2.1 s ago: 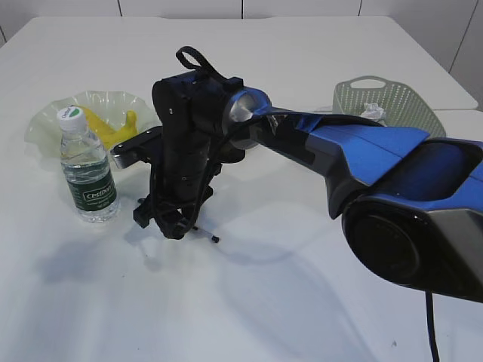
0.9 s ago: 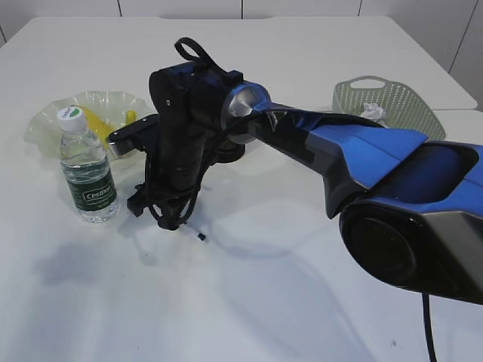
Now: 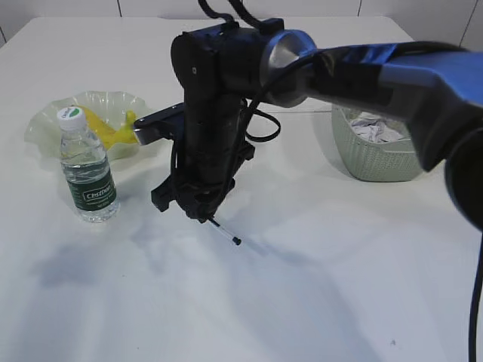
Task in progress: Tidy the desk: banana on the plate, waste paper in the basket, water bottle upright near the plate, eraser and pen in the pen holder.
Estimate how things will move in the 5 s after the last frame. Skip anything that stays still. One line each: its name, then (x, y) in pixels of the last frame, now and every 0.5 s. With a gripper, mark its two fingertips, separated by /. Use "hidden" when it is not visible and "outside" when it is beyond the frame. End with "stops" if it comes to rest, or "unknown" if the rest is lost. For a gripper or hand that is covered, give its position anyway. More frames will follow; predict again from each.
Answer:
black and clear pen: (203, 213) (307, 203) (294, 130) (268, 75) (244, 46) (229, 44) (225, 57) (223, 63) (223, 76) (223, 85) (221, 111)
robot's right gripper: (202, 214)/(204, 212) (301, 205)/(303, 203) (293, 132)/(295, 131) (264, 66)/(266, 65) (242, 46)/(245, 45) (229, 50)/(231, 49) (224, 64)/(227, 64) (223, 68)/(225, 67) (223, 80)/(225, 79) (223, 84)/(225, 83) (220, 85)/(227, 84)

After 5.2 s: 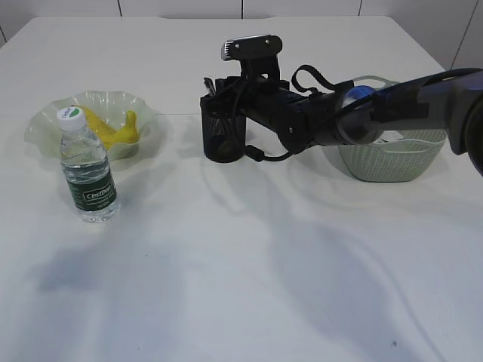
robot's right gripper: (219, 85)/(228, 83) (219, 84)/(228, 82) (227, 56)/(237, 53) (257, 24)/(269, 22) (263, 32)/(274, 30) (287, 83)/(298, 80) (336, 88)/(348, 86) (440, 82)/(456, 81) (481, 83)/outside outside outside

